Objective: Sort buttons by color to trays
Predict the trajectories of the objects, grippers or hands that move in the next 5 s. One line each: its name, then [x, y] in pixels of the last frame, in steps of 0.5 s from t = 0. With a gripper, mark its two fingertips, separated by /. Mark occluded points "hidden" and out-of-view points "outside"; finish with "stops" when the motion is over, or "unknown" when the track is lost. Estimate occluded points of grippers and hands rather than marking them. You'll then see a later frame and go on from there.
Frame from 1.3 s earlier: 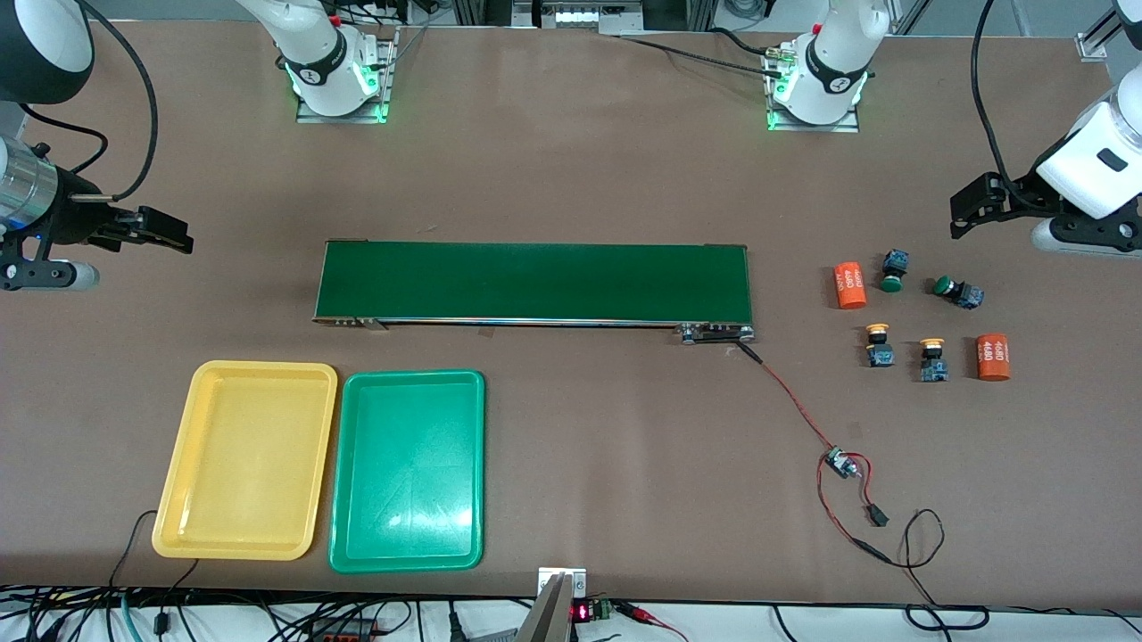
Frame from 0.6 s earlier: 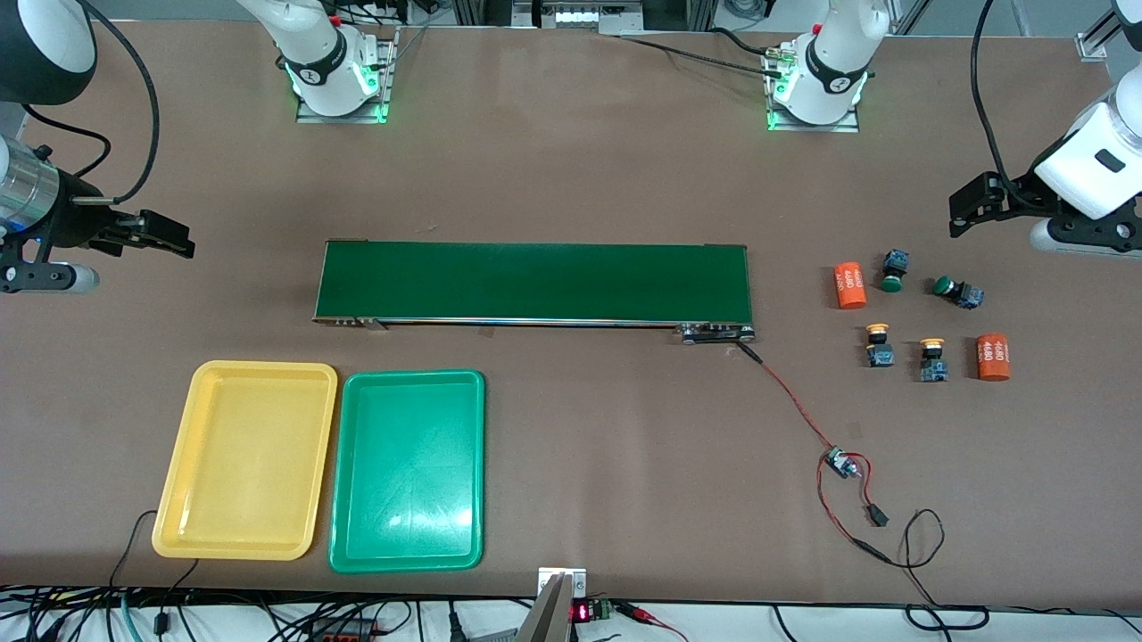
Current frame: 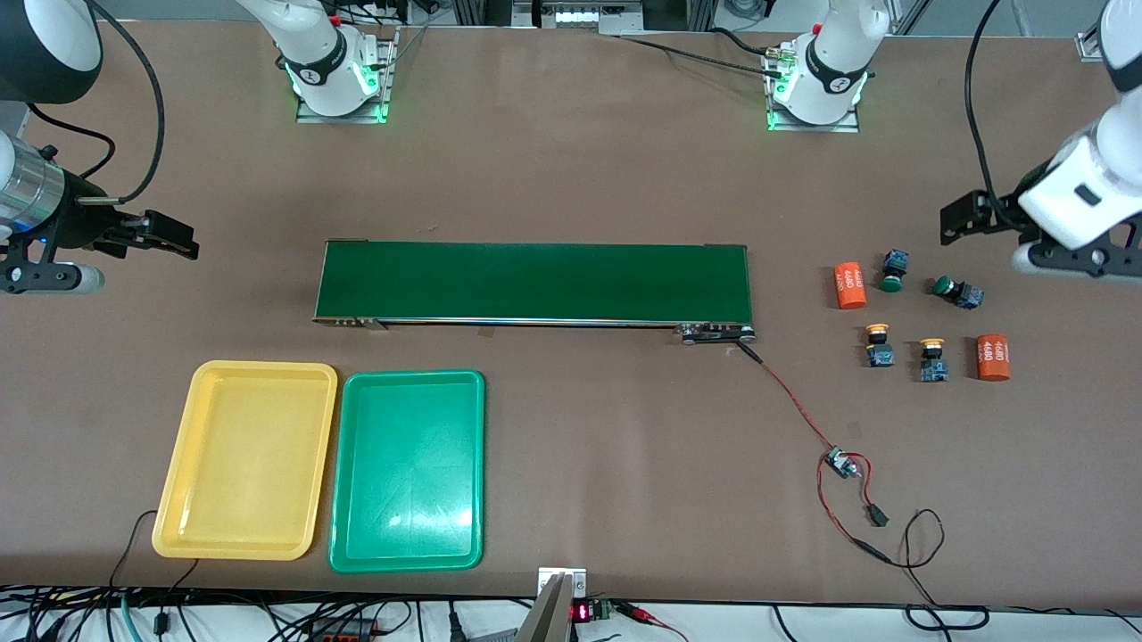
orange cylinder: [992, 357] [992, 357] [992, 357] [992, 357] [992, 357] [983, 351] [973, 344] hidden [676, 278] [671, 278] [666, 277]
robot's left gripper: [945, 239]/[1016, 245] [988, 308]/[1052, 310] [1021, 356]/[1080, 365] [977, 363]/[1027, 371] [979, 364]/[1005, 368] [985, 353]/[1012, 361] [876, 326]/[899, 344] [703, 283]/[712, 309] [668, 269]/[668, 294] [676, 267]/[674, 300] [705, 258]/[718, 309]
robot's right gripper: [128, 252]/[193, 253] [143, 252]/[208, 255] [148, 254]/[213, 256] [151, 255]/[215, 257] [153, 256]/[217, 258] [160, 256]/[224, 257] stops

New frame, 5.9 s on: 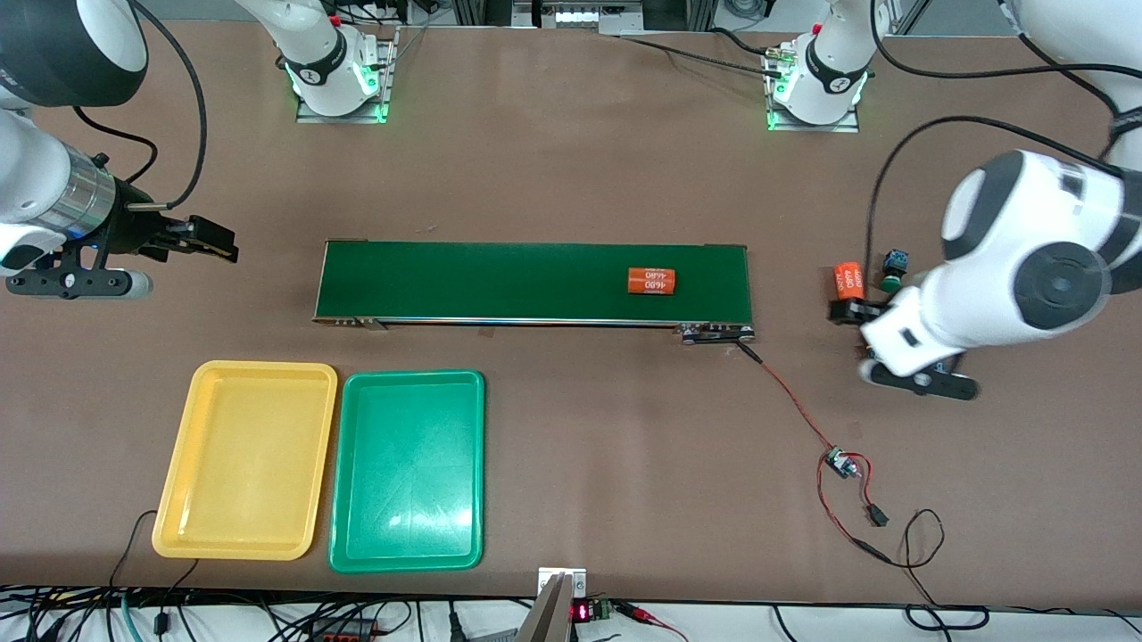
orange cylinder: [651, 280] [639, 280] [626, 278] [614, 278] [601, 278] [589, 278] [577, 278] [565, 278] [553, 278] [542, 278] [529, 277]
yellow-capped push button: hidden [878, 346] [878, 346] [878, 346] [878, 349] [803, 320] [728, 292] [684, 281] [673, 285] [661, 285] [649, 285]
robot's left gripper: [841, 319]/[902, 329] [909, 346]/[970, 343] [877, 347]/[928, 346] [850, 349]/[892, 349] [867, 359]/[887, 360] [766, 337]/[787, 340] [679, 288]/[700, 288] [672, 292]/[692, 291] [671, 304]/[717, 301] [815, 349]/[866, 346] [921, 367]/[974, 367]

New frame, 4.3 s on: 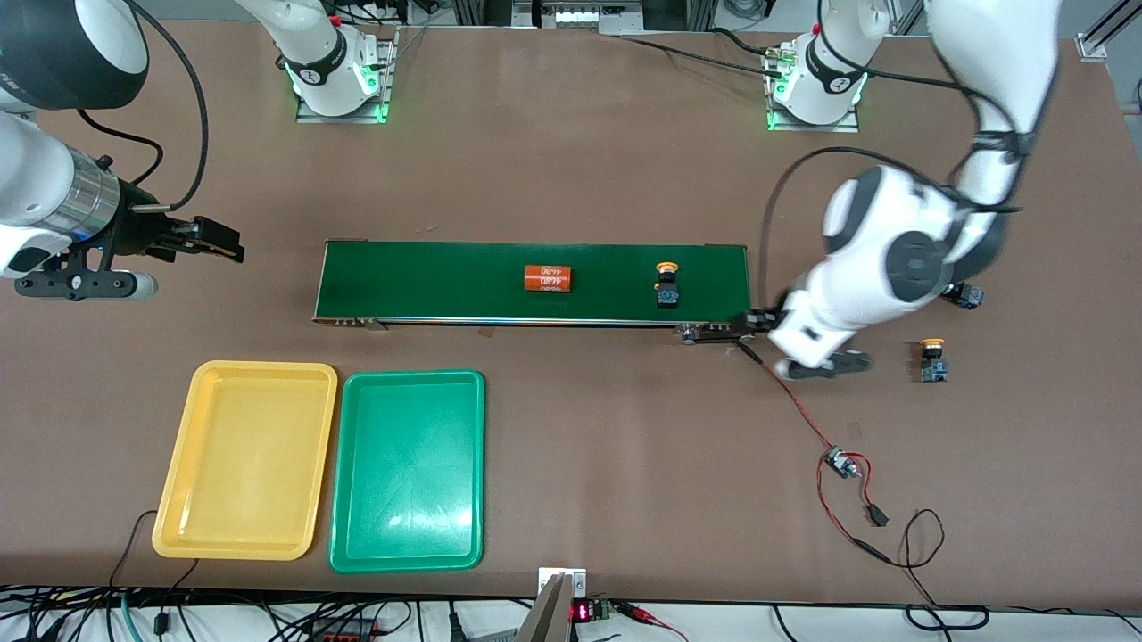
orange cylinder: [548, 278] [535, 278] [523, 277] [510, 276] [498, 276] [487, 276] [476, 276] [464, 276] [453, 276] [441, 275] [431, 275]
yellow-capped push button: [667, 285] [655, 285] [642, 285] [630, 285] [618, 284] [606, 284] [594, 284] [583, 284] [571, 284] [560, 284] [549, 284]
yellow-capped push button: [933, 360] [933, 360] [933, 360] [932, 360] [845, 338] [759, 316] [721, 303] [689, 290] [668, 283] [657, 282] [646, 282]
robot's left gripper: [734, 329]/[784, 323] [890, 359]/[943, 358] [917, 366]/[968, 367] [912, 368]/[945, 368] [905, 367]/[922, 367] [755, 334]/[772, 335] [677, 293]/[694, 292] [668, 292]/[697, 290] [688, 304]/[738, 299] [811, 305]/[861, 303] [831, 283]/[880, 284]
robot's right gripper: [176, 256]/[238, 256] [177, 256]/[239, 256] [178, 256]/[240, 256] [178, 256]/[240, 256] [181, 256]/[244, 256] [181, 256]/[244, 256] [181, 256]/[244, 256] [182, 257]/[244, 256] [182, 258]/[244, 258] [172, 257]/[234, 257] [196, 241]/[255, 240]

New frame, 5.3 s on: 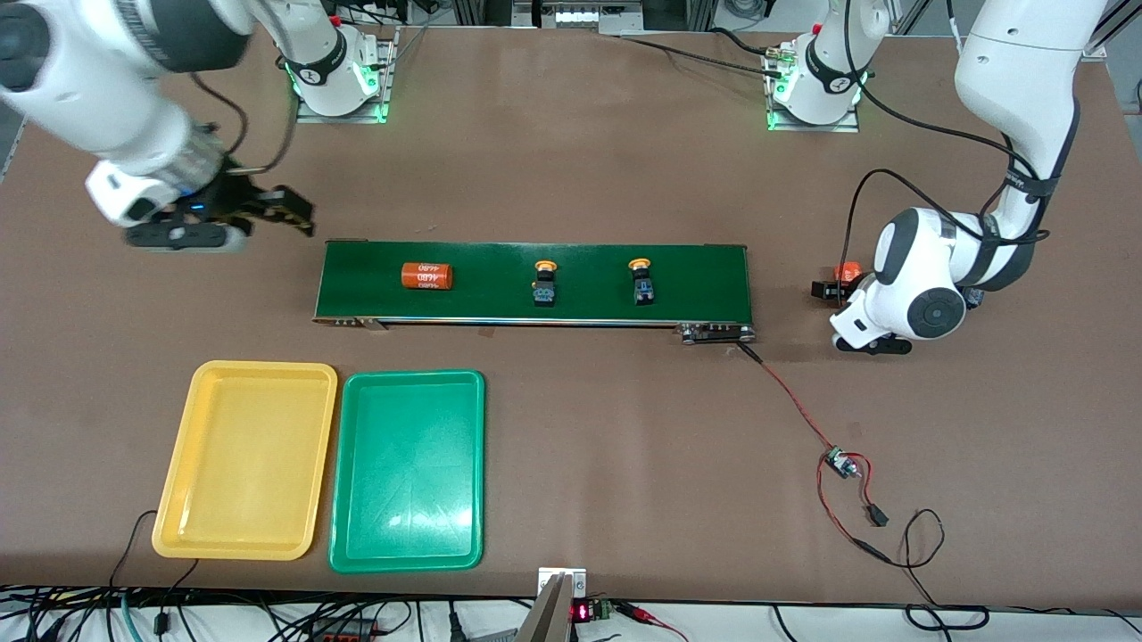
orange cylinder: [426, 275] [415, 275] [403, 275] [393, 275] [382, 275] [369, 275] [358, 275] [347, 275] [335, 276] [322, 279] [303, 289]
orange cylinder: [849, 285] [836, 293] [823, 300] hidden [724, 291] [704, 290] [690, 282] [676, 274] [664, 271] [654, 275] [643, 280]
yellow-capped push button: [544, 284] [533, 284] [521, 284] [511, 284] [499, 284] [489, 282] [479, 280] [469, 279] [458, 280] [444, 285] [404, 318]
yellow-capped push button: [641, 282] [630, 282] [619, 282] [607, 282] [596, 282] [585, 280] [574, 280] [563, 280] [551, 280] [538, 280] [527, 280]
robot's left gripper: [821, 286]/[867, 288] [831, 290]/[860, 293] [803, 311]/[829, 317] [736, 294]/[753, 315] [711, 279]/[716, 304] [704, 272]/[708, 309] [723, 277]/[734, 326] [824, 302]/[867, 342] [885, 295]/[937, 314] [881, 271]/[926, 283] [869, 262]/[911, 274]
robot's right gripper: [253, 231]/[310, 232] [354, 230]/[407, 234] [387, 238]/[437, 244] [409, 246]/[459, 249] [421, 253]/[471, 253] [435, 269]/[483, 268] [438, 276]/[486, 273] [432, 287]/[479, 284] [431, 298]/[476, 296] [434, 304]/[455, 303] [388, 341]/[412, 341]

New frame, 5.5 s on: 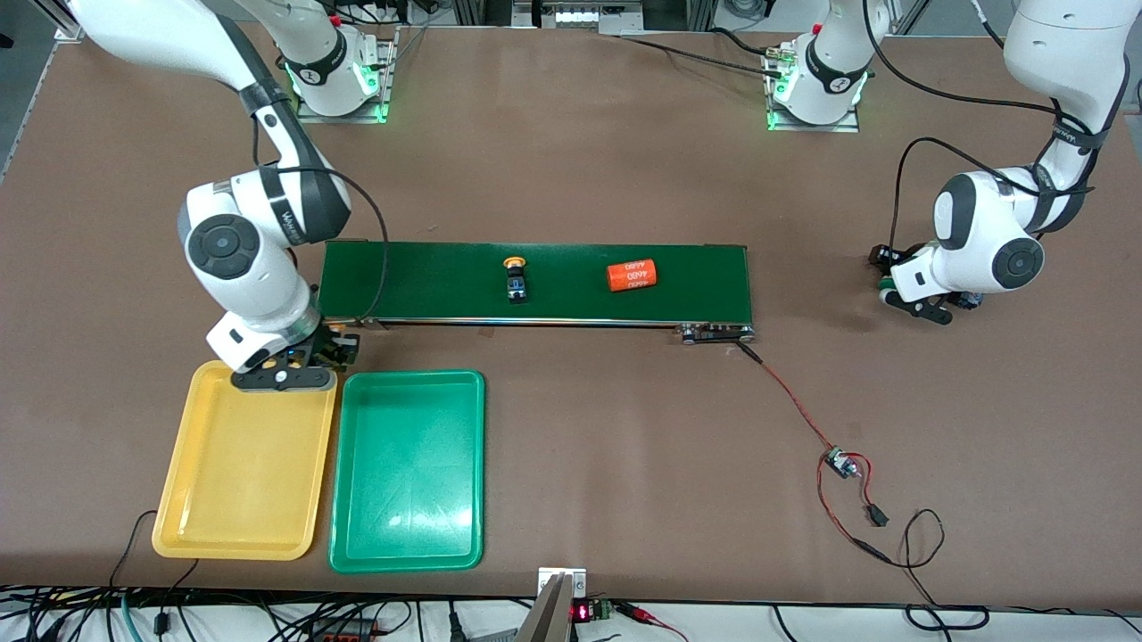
orange cylinder: [632, 275] [619, 275] [608, 275] [596, 275] [586, 275] [575, 275] [564, 275] [553, 275] [543, 275] [532, 275] [522, 275]
yellow-capped push button: [334, 350] [289, 378] [248, 411] [248, 426] stops
yellow-capped push button: [516, 280] [503, 280] [492, 280] [480, 280] [470, 280] [459, 279] [448, 278] [438, 278] [429, 278] [421, 279] [414, 280]
green-capped push button: [894, 271] [886, 280] [798, 288] [726, 292] [698, 290] [684, 289] [673, 289] [662, 289] [651, 289] [641, 289] [631, 289]
robot's left gripper: [872, 260]/[900, 270] [889, 271]/[908, 279] [775, 271]/[797, 275] [715, 282]/[735, 285] [681, 277]/[709, 281] [709, 288]/[756, 294] [860, 317]/[912, 317] [951, 307]/[1006, 310] [986, 302]/[1041, 300] [965, 308]/[1005, 284] [961, 298]/[986, 268]
robot's right gripper: [318, 368]/[343, 367] [276, 393]/[300, 394] [228, 432]/[252, 432] [233, 444]/[258, 444] [216, 444]/[267, 445] [242, 404]/[294, 406] [292, 355]/[343, 357] [354, 315]/[405, 316] [371, 298]/[420, 299] [379, 295]/[428, 295] [389, 290]/[427, 289]

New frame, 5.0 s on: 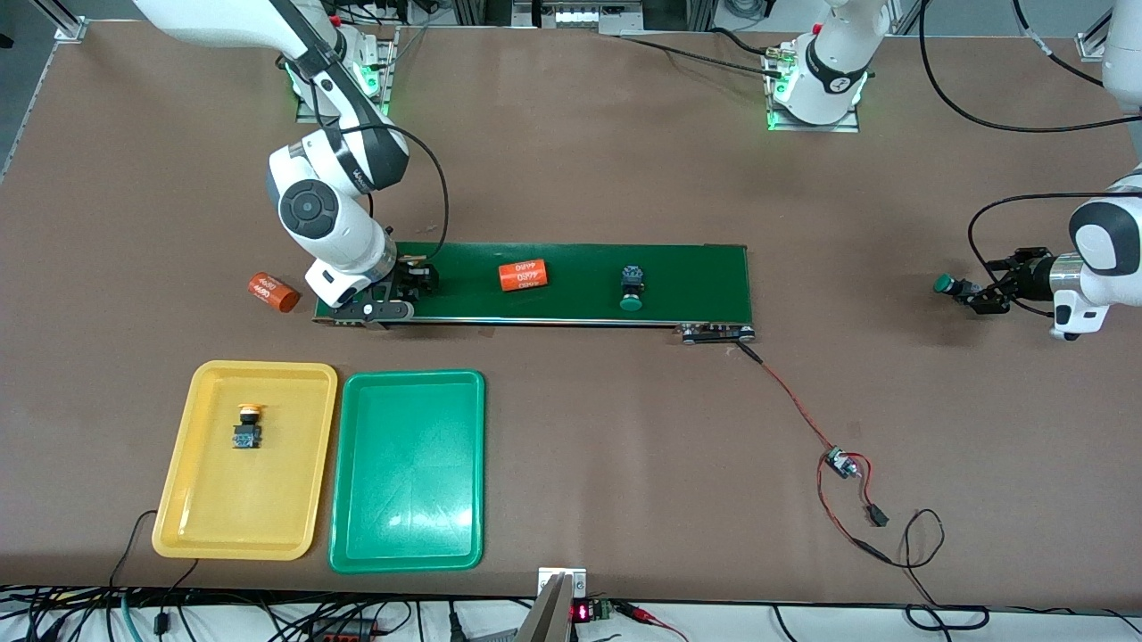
orange cylinder: [523, 275] [512, 275] [501, 275] [491, 274] [481, 273] [471, 273] [462, 273] [451, 273] [441, 273] [430, 273] [423, 273]
yellow-capped push button: [414, 280] [404, 282] [372, 293] [326, 342] [280, 390] [264, 418] [281, 431] [284, 439] stops
green-capped push button: [632, 289] [621, 289] [610, 289] [600, 288] [590, 287] [580, 287] [571, 287] [560, 287] [550, 287] [539, 287] [534, 287]
green-capped push button: [958, 291] [959, 291] [965, 293] [899, 295] [834, 297] [740, 286] [679, 275] [670, 282] [662, 282] [651, 282] [644, 282]
robot's left gripper: [962, 298]/[988, 268] [950, 304]/[970, 274] [956, 300]/[966, 287] [941, 309]/[955, 298] [833, 305]/[851, 301] [722, 290]/[741, 293] [669, 273]/[687, 278] [660, 281]/[701, 291] [742, 286]/[796, 296] [855, 247]/[924, 250] [939, 221]/[1012, 218]
robot's right gripper: [388, 291]/[427, 290] [397, 290]/[414, 290] [362, 311]/[380, 311] [301, 357]/[321, 357] [268, 410]/[287, 409] [253, 440]/[272, 438] [273, 449]/[292, 447] [251, 452]/[300, 446] [249, 413]/[303, 410] [284, 348]/[335, 349] [326, 298]/[377, 301]

